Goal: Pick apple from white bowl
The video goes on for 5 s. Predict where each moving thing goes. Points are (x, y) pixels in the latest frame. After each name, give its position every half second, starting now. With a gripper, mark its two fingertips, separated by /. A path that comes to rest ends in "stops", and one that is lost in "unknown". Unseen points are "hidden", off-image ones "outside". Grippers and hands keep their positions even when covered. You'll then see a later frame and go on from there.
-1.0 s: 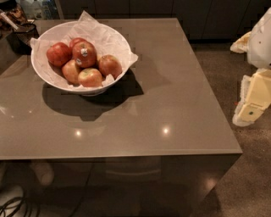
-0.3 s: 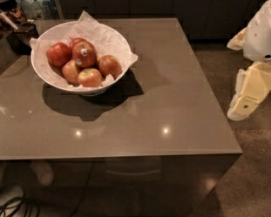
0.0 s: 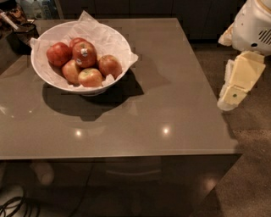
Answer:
robot gripper with yellow fingers: (225, 106)/(230, 71) (209, 96)/(214, 61) (203, 92)/(208, 56) (176, 81)/(180, 48) (149, 70)/(152, 40) (125, 62)/(127, 32) (100, 52)/(102, 25) (92, 51)/(94, 25) (82, 52)/(84, 28) (78, 54)/(81, 30) (81, 56)/(85, 34)

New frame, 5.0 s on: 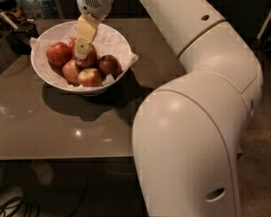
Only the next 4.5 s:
red apple with stickers: (85, 54) (85, 54) (85, 54) (85, 54) (84, 55) (83, 55) (81, 54) (79, 50) (78, 42) (72, 33)
robot gripper with yellow fingers: (81, 56)/(85, 34) (83, 60)/(87, 39) (83, 62)/(87, 42) (82, 64)/(86, 44) (82, 67)/(87, 47) (82, 68)/(86, 49) (80, 67)/(84, 48) (79, 63)/(83, 45) (78, 56)/(83, 37) (74, 50)/(78, 30)

